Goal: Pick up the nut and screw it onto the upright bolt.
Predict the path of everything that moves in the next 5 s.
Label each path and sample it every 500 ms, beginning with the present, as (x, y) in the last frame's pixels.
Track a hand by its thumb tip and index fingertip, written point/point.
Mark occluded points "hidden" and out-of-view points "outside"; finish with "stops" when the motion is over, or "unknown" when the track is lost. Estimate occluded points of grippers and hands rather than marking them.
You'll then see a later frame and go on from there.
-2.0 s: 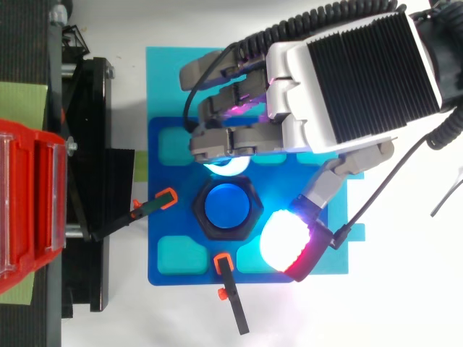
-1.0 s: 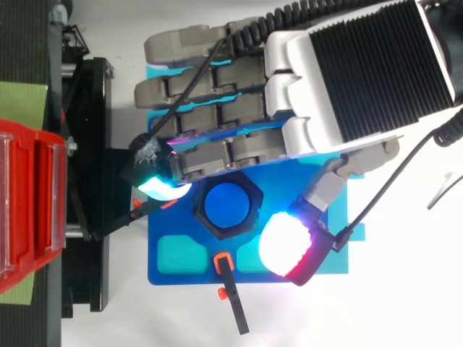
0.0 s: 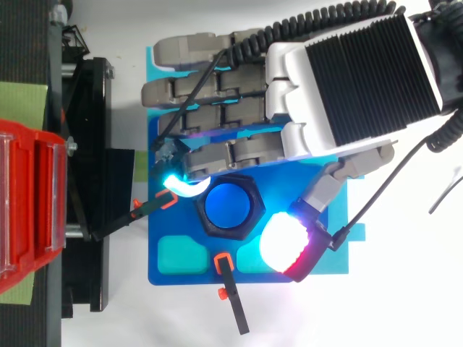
five-fingered robot hand: (279, 264)/(181, 184) (281, 251)/(204, 165) (284, 236)/(226, 149) (283, 231)/(203, 140) (287, 225)/(166, 122) (280, 272)/(153, 172) (279, 295)/(151, 195) (279, 296)/(165, 199) (278, 285)/(182, 188) (277, 270)/(199, 168) (284, 258)/(219, 155)

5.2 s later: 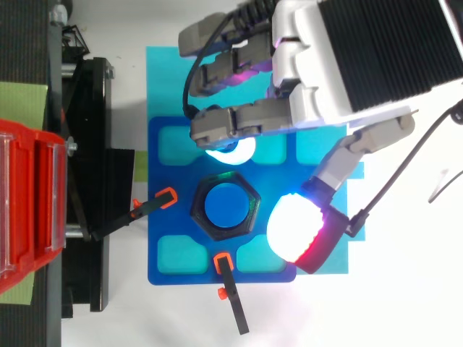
five-fingered robot hand: (289, 254)/(227, 150) (302, 257)/(153, 124) (285, 286)/(143, 175) (282, 303)/(154, 203) (282, 311)/(155, 212) (281, 308)/(158, 212) (276, 309)/(147, 210) (273, 303)/(156, 205) (278, 296)/(173, 200) (278, 272)/(199, 169) (280, 255)/(226, 155)

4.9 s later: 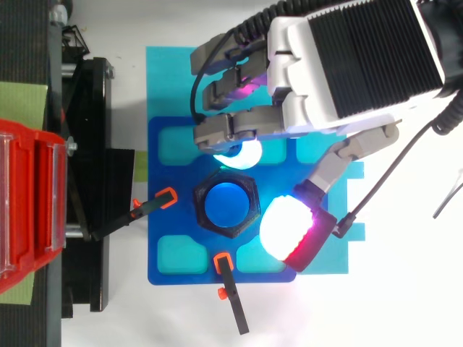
five-fingered robot hand: (280, 253)/(234, 155) (280, 264)/(195, 156) (272, 296)/(152, 176) (263, 329)/(132, 209) (261, 339)/(138, 227) (263, 332)/(148, 223) (265, 327)/(153, 221) (267, 321)/(156, 215) (268, 317)/(166, 214) (270, 301)/(176, 194) (275, 268)/(201, 167)

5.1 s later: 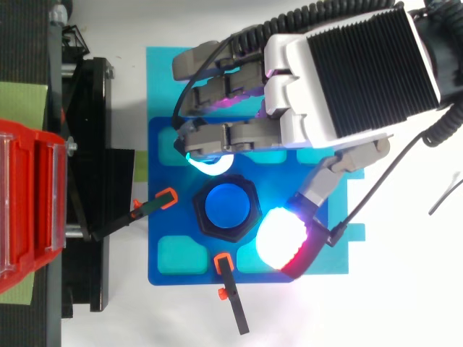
five-fingered robot hand: (276, 261)/(206, 162) (280, 250)/(218, 156) (286, 251)/(206, 155) (284, 273)/(167, 178) (282, 292)/(136, 199) (280, 298)/(139, 207) (282, 298)/(145, 209) (283, 295)/(152, 207) (285, 288)/(162, 199) (286, 281)/(172, 191) (286, 265)/(195, 168)

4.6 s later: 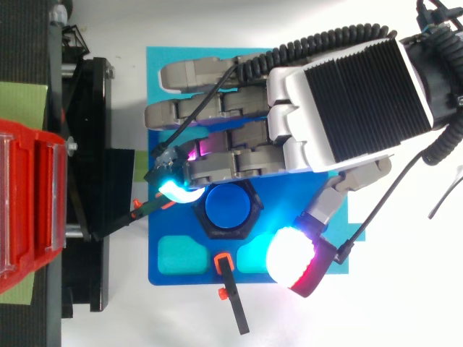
five-fingered robot hand: (287, 279)/(174, 189) (285, 262)/(202, 165) (284, 253)/(214, 148) (283, 261)/(150, 139) (279, 285)/(145, 171) (278, 295)/(154, 190) (279, 296)/(157, 191) (279, 297)/(160, 193) (275, 294)/(161, 193) (268, 288)/(161, 191) (265, 283)/(170, 186)

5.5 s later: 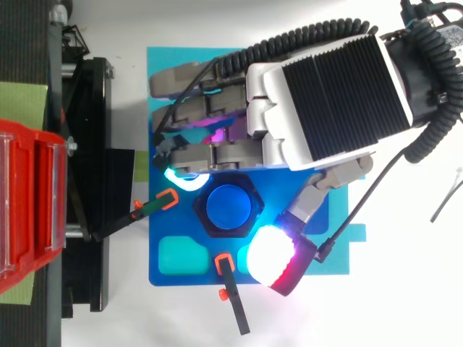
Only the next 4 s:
five-fingered robot hand: (265, 278)/(184, 179) (267, 265)/(191, 172) (267, 257)/(193, 167) (263, 264)/(174, 173) (259, 272)/(155, 180) (260, 287)/(158, 197) (261, 300)/(166, 211) (261, 290)/(172, 202) (261, 280)/(178, 192)

